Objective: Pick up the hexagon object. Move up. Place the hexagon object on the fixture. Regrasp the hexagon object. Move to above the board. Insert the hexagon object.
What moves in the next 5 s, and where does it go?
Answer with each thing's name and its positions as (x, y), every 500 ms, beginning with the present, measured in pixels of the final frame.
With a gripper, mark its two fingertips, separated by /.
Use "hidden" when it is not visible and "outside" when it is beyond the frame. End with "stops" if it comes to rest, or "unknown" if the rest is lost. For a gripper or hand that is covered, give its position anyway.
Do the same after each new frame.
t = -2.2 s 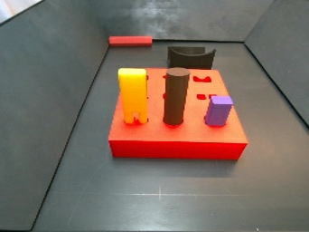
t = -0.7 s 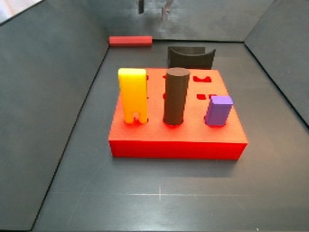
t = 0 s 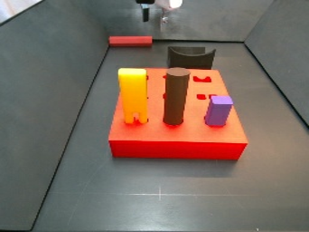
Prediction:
gripper: (163, 31)/(148, 23) (158, 33)/(146, 24) (149, 35)/(142, 26) (149, 38)/(144, 28) (148, 37)/(144, 28) (147, 44)/(145, 35) (147, 51)/(145, 42) (141, 53)/(140, 44) (139, 54)/(140, 45) (140, 52)/(140, 47) (139, 52)/(140, 48)

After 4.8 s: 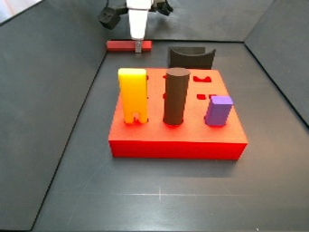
red hexagonal peg: (129, 46) (129, 44) (129, 39) (128, 29) (128, 18) (127, 6) (130, 3) (135, 1) (153, 4) (170, 8) (189, 1)
gripper: (139, 52)/(140, 48) (139, 52)/(140, 47) (139, 45)/(140, 41) (140, 35)/(140, 31) (140, 23)/(140, 20) (139, 10)/(139, 7) outside (153, 1)/outside (171, 6)/(162, 4) (186, 9)/(173, 7) (199, 2)/(185, 4)

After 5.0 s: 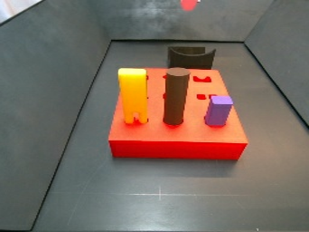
red hexagonal peg: (189, 1) (195, 0) (195, 0) (194, 19) (194, 40) (193, 46) (192, 48) stops
gripper: (199, 2)/(185, 4) (201, 2)/(187, 3) (200, 7)/(186, 7) (197, 32)/(184, 32) (196, 52)/(184, 52) (204, 56)/(177, 55) (209, 38)/(180, 37) (213, 19)/(182, 18) outside outside outside

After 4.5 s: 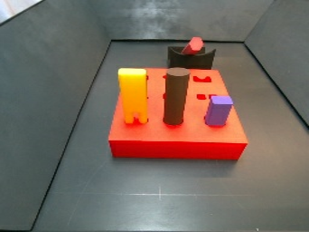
red hexagonal peg: (192, 48) (192, 48) (192, 48) (192, 48) (192, 48) (192, 48) (192, 48) (192, 48) (201, 27) (209, 7) (198, 0)
gripper: outside outside outside outside outside (219, 5)/(184, 3) (214, 31)/(182, 32) (203, 47)/(189, 47) (215, 24)/(199, 22) outside outside

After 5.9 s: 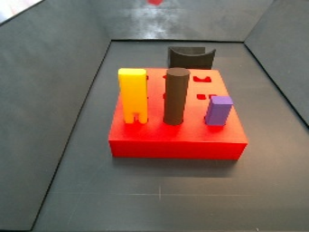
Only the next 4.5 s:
red hexagonal peg: (162, 0) (157, 0) (151, 0) (146, 0) (146, 19) (141, 35) (137, 41) (137, 41) (137, 44) (136, 50)
gripper: outside outside outside outside outside (153, 19)/(135, 16) (149, 26)/(133, 24) (148, 24)/(132, 23) (148, 27)/(132, 25) (146, 37)/(131, 34)

